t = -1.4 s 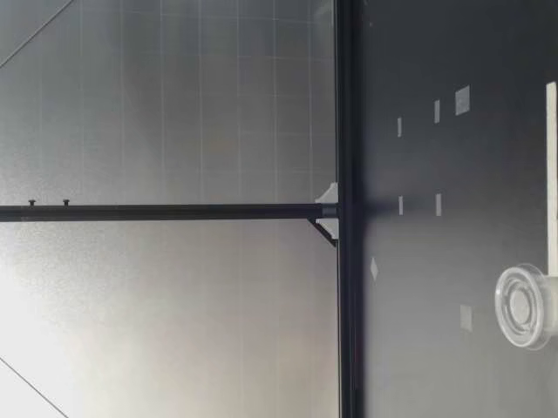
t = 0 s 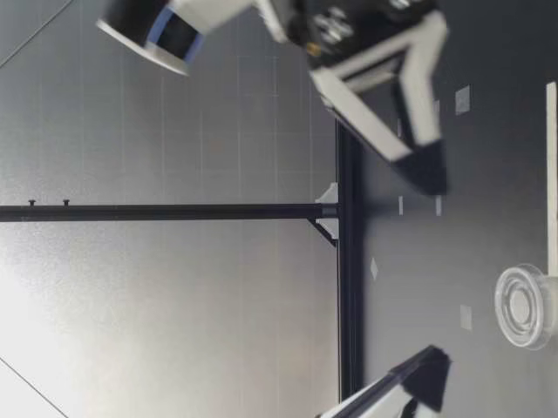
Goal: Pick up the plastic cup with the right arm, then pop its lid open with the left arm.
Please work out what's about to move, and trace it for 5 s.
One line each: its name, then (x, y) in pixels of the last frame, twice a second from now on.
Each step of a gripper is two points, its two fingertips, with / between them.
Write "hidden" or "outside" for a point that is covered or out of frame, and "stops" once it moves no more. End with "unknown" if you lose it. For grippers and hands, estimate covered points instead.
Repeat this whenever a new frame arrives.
translucent plastic cup: (537, 307) (537, 307) (537, 307) (536, 308) (537, 314) (535, 319) (509, 307) (376, 237) (243, 166) (279, 186) (314, 199)
clear round plastic lid: (521, 307) (521, 307) (521, 307) (519, 307) (524, 325) (526, 332) (498, 319) (358, 245) (219, 172) (252, 188) (319, 212)
right gripper: (441, 194)/(432, 188) (534, 237)/(518, 228) (556, 287)/(548, 273) (556, 311)/(556, 293) (556, 316)/(556, 298) (556, 321)/(556, 303) (531, 317)/(531, 298) (398, 245)/(397, 232) (264, 173)/(262, 165) (306, 209)/(302, 200) (348, 234)/(340, 225)
left gripper: (446, 356)/(433, 347) (498, 341)/(484, 332) (507, 341)/(494, 333) (519, 343)/(506, 334) (542, 348)/(527, 338) (545, 350)/(527, 341) (513, 343)/(507, 333) (355, 302)/(408, 292) (196, 260)/(309, 251) (176, 256)/(293, 246) (149, 261)/(266, 248)

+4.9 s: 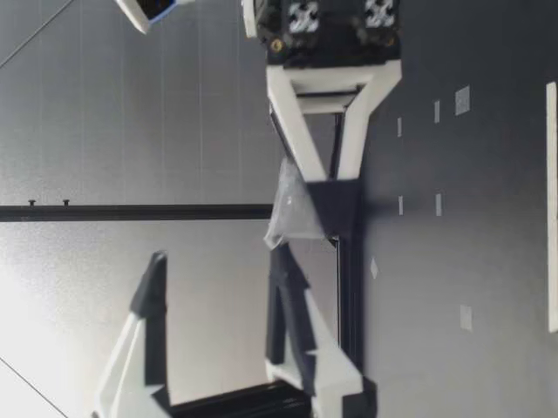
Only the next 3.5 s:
translucent plastic cup: (308, 202) (341, 188) (291, 162) (219, 133) (223, 134) (230, 135) stops
clear round plastic lid: (279, 202) (480, 251) (521, 271) (522, 283) stops
right gripper: (340, 238)/(334, 228) (379, 217)/(367, 212) (326, 191)/(322, 192) (250, 162)/(258, 172) (254, 162)/(262, 172) (260, 163)/(268, 172) stops
left gripper: (160, 253)/(280, 243) (104, 294)/(208, 270) (153, 294)/(212, 282) (228, 285)/(235, 290) (234, 284)/(241, 289) stops

